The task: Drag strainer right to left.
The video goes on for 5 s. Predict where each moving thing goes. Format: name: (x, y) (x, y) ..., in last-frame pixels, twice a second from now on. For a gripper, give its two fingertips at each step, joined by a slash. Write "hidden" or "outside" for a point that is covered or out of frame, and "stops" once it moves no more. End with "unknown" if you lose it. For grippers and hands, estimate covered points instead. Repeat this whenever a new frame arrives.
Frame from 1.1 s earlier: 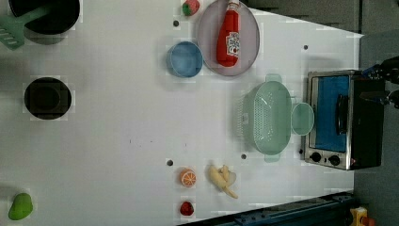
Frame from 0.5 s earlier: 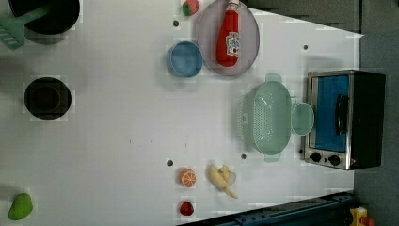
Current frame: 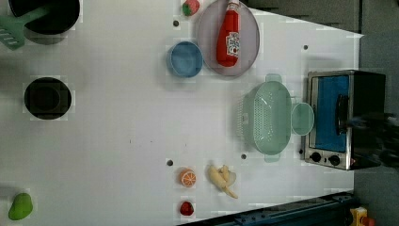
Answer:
green oval strainer: (269, 117) (269, 117) (269, 117) (268, 119) (263, 119) (250, 119) (232, 119) (215, 118) (198, 118) (183, 120) (169, 121)
black robot gripper: (346, 123)/(356, 154) (283, 122)/(294, 149) (270, 109)/(276, 135) (256, 113)/(257, 140) (248, 111)/(246, 139) (233, 111)/(231, 140) (214, 113)/(212, 142) (195, 111)/(193, 142) (177, 107)/(175, 140) (160, 110)/(159, 142) (145, 110)/(144, 143)

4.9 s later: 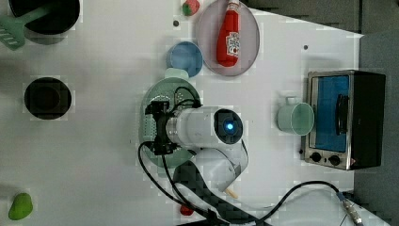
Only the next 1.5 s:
green oval strainer: (171, 122) (163, 118) stops
black robot gripper: (147, 112)/(147, 144) (139, 105)/(137, 139) (168, 111)/(180, 142) (232, 85)/(251, 117)

